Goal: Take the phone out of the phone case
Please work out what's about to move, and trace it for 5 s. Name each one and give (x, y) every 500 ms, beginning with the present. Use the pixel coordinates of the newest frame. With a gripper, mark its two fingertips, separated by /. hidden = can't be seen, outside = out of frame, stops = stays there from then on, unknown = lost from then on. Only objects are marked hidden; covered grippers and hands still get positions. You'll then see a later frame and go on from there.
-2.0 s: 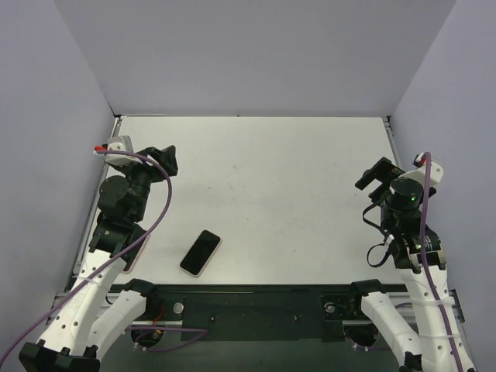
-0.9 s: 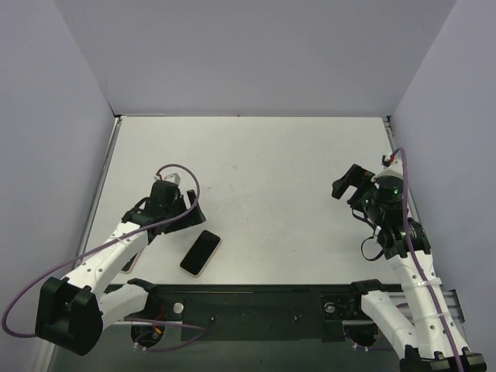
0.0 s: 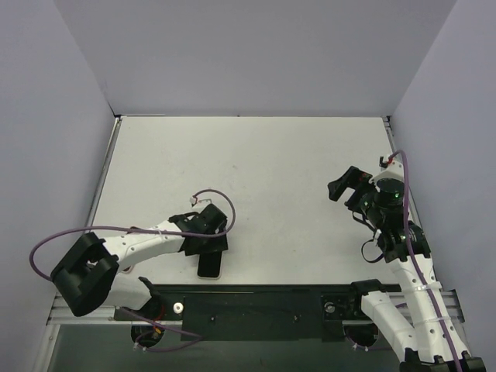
black smartphone: (211, 256) (212, 254) (219, 244) (228, 224) (233, 224) (239, 225) (253, 217) (250, 214) (250, 223) (244, 222) (222, 201)
translucent beige phone case: (211, 256) (212, 254) (219, 244) (228, 224) (233, 224) (239, 225) (253, 217) (250, 214) (250, 223) (244, 222) (222, 201)
robot's left gripper: (198, 251)/(222, 248) (201, 250)/(224, 249) (208, 241)/(229, 236) (217, 227)/(234, 218) (224, 228)/(240, 220) (227, 223)/(244, 215) (234, 201)/(243, 198) (247, 200)/(252, 204) (254, 202)/(256, 206) (251, 203)/(252, 203) (224, 180)/(225, 180)
robot's right gripper: (330, 184)/(357, 194) (325, 186)/(350, 196) (277, 230)/(301, 230) (242, 243)/(263, 230) (237, 239)/(249, 228) (237, 234)/(239, 233) (252, 227)/(253, 226) (248, 225)/(249, 223) (246, 233)/(247, 231) (241, 232)/(245, 223) (246, 236)/(253, 227)

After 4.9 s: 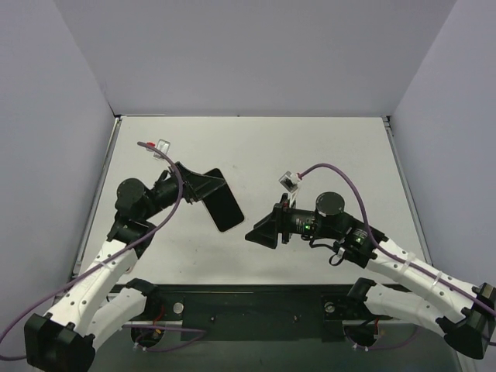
black smartphone: (222, 200) (221, 208) (222, 207) (223, 218) (224, 218) (224, 215) (217, 198) (210, 190) stops
translucent beige phone case: (222, 200) (221, 208) (222, 207) (223, 218) (224, 218) (224, 215) (217, 198) (210, 190) stops
robot's left gripper: (224, 180)/(225, 180) (227, 187)/(227, 187) (229, 187)/(229, 186) (234, 198)/(233, 197) (242, 201)/(241, 200) (244, 198)/(243, 197) (224, 176)/(224, 176) (208, 171)/(208, 170) (200, 166)/(199, 165) (203, 168)/(201, 167) (205, 168)/(204, 168)
robot's right gripper: (246, 236)/(253, 227) (237, 232)/(241, 225) (235, 234)/(235, 232) (232, 247)/(233, 244) (230, 252)/(232, 248) (231, 248)/(232, 244) (232, 233)/(242, 225) (223, 215)/(232, 208) (214, 219)/(221, 214) (213, 219)/(216, 215) (210, 219)/(212, 217)

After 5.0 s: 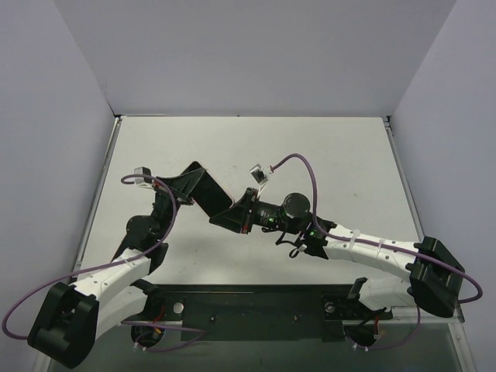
black smartphone: (208, 191) (213, 199) (218, 204) (217, 205) (217, 206) (216, 209) (216, 211) (226, 217) (226, 208) stops
translucent beige phone case: (208, 191) (213, 199) (218, 204) (217, 205) (217, 206) (216, 209) (216, 211) (226, 217) (226, 208) stops
robot's left gripper: (205, 168)/(204, 168) (215, 178)/(212, 176) (225, 184)/(223, 182) (221, 176)/(220, 175) (229, 185)/(228, 185) (229, 188)/(228, 188) (231, 193)/(230, 193) (247, 204)/(246, 202) (240, 188)/(239, 188) stops
robot's right gripper: (210, 219)/(211, 217) (212, 233)/(214, 227) (239, 216)/(241, 212) (244, 240)/(252, 230) (233, 241)/(234, 236) (228, 239)/(229, 235) (223, 247)/(223, 243) (235, 241)/(236, 238) (239, 250)/(246, 235) (233, 239)/(235, 230) (233, 245)/(233, 238)

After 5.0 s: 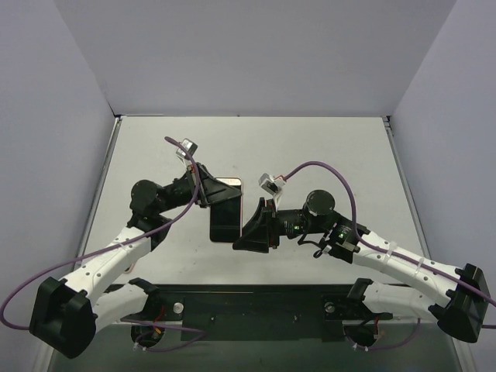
black smartphone: (226, 210) (226, 211) (228, 213) (229, 211) (226, 207) (221, 201) (221, 200) (220, 199) stops
translucent beige phone case: (226, 210) (226, 211) (228, 213) (229, 211) (226, 207) (221, 201) (221, 200) (220, 199) stops
robot's left gripper: (242, 190)/(241, 190) (243, 192)/(242, 192) (243, 194)/(242, 194) (247, 194)/(245, 194) (237, 181)/(236, 181) (226, 177)/(226, 177) (226, 178)/(225, 177) stops
robot's right gripper: (233, 245)/(233, 238) (231, 246)/(232, 241) (236, 245)/(237, 238) (245, 226)/(247, 222) (255, 226)/(265, 217) (242, 233)/(245, 230) (242, 219)/(246, 217) (238, 220)/(241, 218) stops

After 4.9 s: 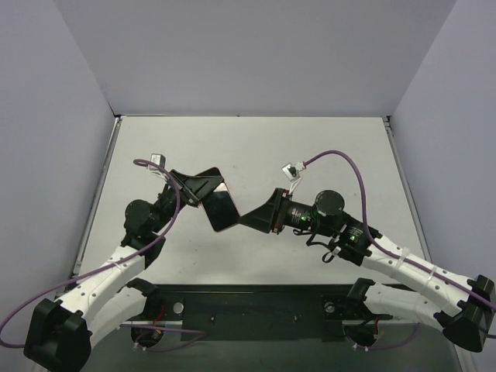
black smartphone: (217, 199) (216, 197) (219, 196) (220, 195) (233, 188) (238, 185) (238, 182) (235, 182) (244, 181) (303, 165) (342, 156)
translucent beige phone case: (217, 199) (216, 197) (219, 196) (220, 195) (233, 188) (238, 185) (237, 183) (234, 183) (223, 172) (210, 160) (227, 175)
robot's left gripper: (222, 177)/(222, 176) (222, 175)/(222, 174) (226, 175)/(225, 174) (214, 185)/(218, 183) (203, 196)/(208, 194) (222, 206)/(224, 203) (227, 207)/(229, 204) (230, 205)/(232, 203) (214, 181)/(214, 181) (203, 173)/(204, 172) (218, 190)/(219, 190)
robot's right gripper: (238, 220)/(242, 218) (229, 217)/(234, 216) (223, 214)/(225, 215) (225, 213)/(225, 214) (239, 203)/(239, 204) (241, 199)/(242, 200) (239, 196)/(239, 197) (235, 199)/(235, 201) (238, 202)/(238, 204) (302, 181)/(303, 183) (338, 165)/(340, 167)

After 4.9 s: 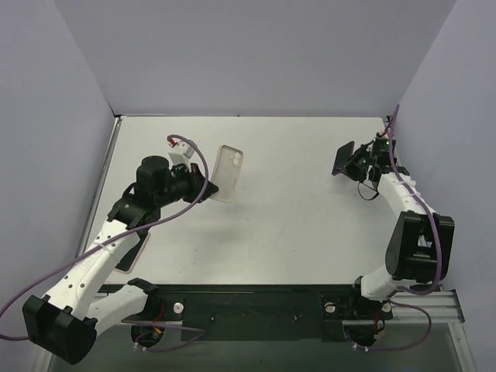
black smartphone: (343, 158) (338, 142) (337, 140) (343, 143) stops
translucent beige phone case: (226, 174) (232, 183) (233, 185) (236, 188) (239, 191) (257, 210) (276, 242) (283, 249) (284, 254) stops
robot's left gripper: (215, 187)/(216, 187) (219, 195)/(220, 196) (220, 197)/(221, 198) (222, 199)/(224, 200) (225, 201)/(226, 201) (246, 223)/(247, 224) (264, 255)/(265, 255) (276, 263)/(279, 261) (257, 265)/(274, 253) (147, 216)/(161, 198) (99, 241)/(108, 224)
robot's right gripper: (337, 168)/(340, 169) (337, 151)/(338, 152) (336, 148)/(337, 150) (345, 153)/(350, 159) (356, 161)/(367, 168) (330, 180)/(345, 185) (321, 195)/(336, 199) (322, 203)/(336, 207) (320, 205)/(334, 210) (310, 208)/(322, 212) (306, 208)/(318, 211)

